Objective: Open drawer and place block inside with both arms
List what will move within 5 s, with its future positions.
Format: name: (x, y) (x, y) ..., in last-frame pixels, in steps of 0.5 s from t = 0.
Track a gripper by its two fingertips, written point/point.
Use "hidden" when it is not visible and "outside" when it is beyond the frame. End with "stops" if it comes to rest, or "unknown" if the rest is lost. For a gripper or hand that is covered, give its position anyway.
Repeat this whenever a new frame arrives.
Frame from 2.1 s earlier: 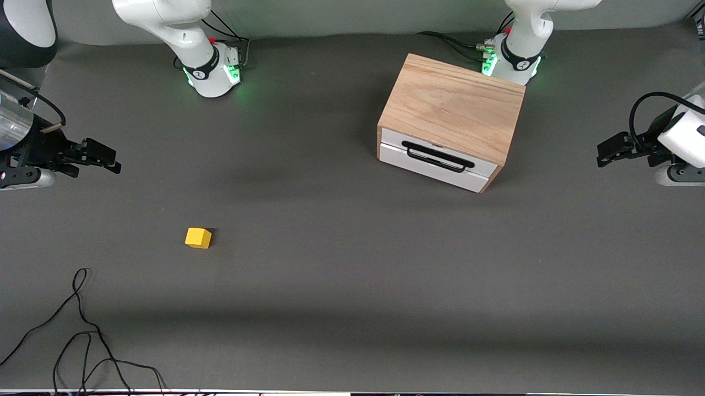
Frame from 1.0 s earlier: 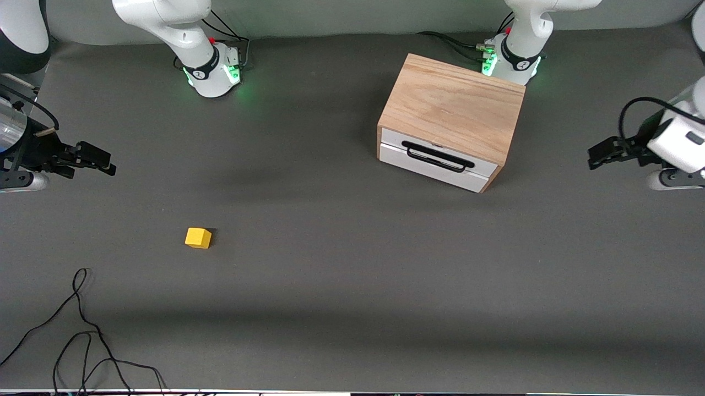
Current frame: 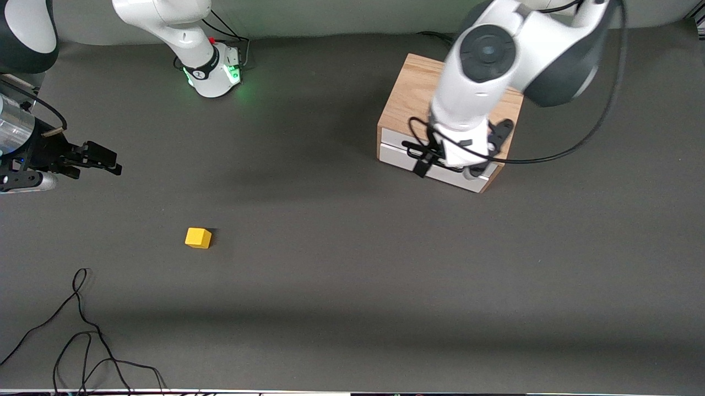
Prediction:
white-fronted wooden drawer: (443, 135) (443, 135) (443, 135) (443, 135) (443, 135) (443, 135) (443, 135) (443, 136) (440, 143) (437, 152) (435, 159)
robot's left gripper: (424, 171)/(447, 140) (412, 172)/(427, 138) (415, 168)/(429, 136) (416, 175)/(430, 146) (417, 181)/(430, 152) (418, 184)/(431, 156) (419, 188)/(432, 160) (422, 192)/(435, 164) (421, 200)/(433, 171) (416, 211)/(429, 182) (413, 219)/(425, 190)

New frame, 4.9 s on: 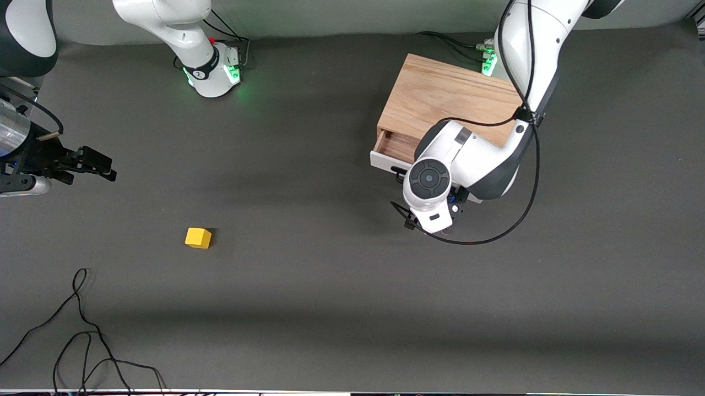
white-fronted wooden drawer: (435, 157) (433, 164) (430, 172) stops
robot's left gripper: (413, 218)/(425, 189) (409, 226)/(422, 197) (403, 237)/(415, 208) (397, 248)/(410, 218) (410, 264)/(424, 234) (480, 249)/(506, 221) (560, 206)/(598, 188) (609, 176)/(652, 167) (610, 178)/(656, 174) (597, 173)/(643, 171) (595, 173)/(641, 171)
robot's right gripper: (74, 180)/(113, 177) (79, 181)/(118, 178) (79, 184)/(118, 180) (78, 185)/(117, 181) (77, 187)/(117, 183) (78, 187)/(118, 183) (92, 196)/(131, 193) (123, 232)/(158, 229) (160, 241)/(190, 239) (180, 243)/(208, 240) (188, 245)/(205, 244)

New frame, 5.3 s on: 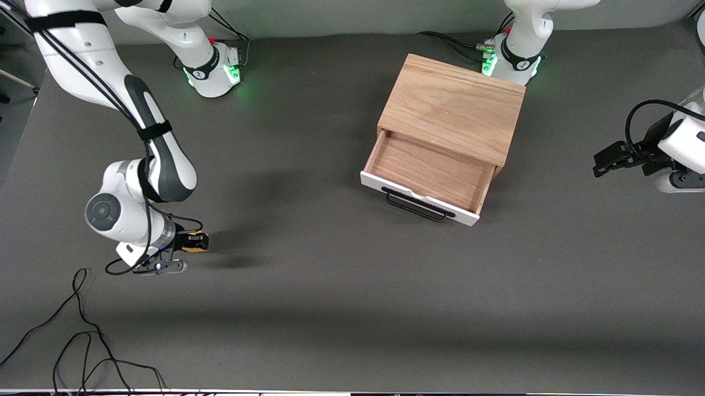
yellow block: (194, 242) (266, 214) (338, 185) (402, 162) (412, 167) stops
robot's right gripper: (187, 248)/(204, 246) (222, 233)/(241, 235) (309, 190)/(329, 196) (395, 165)/(415, 169) (404, 170)/(422, 174) (405, 172)/(422, 176) (401, 172)/(430, 179) (381, 172)/(415, 182) (290, 189)/(329, 196) (149, 203)/(187, 209) (72, 190)/(111, 193)

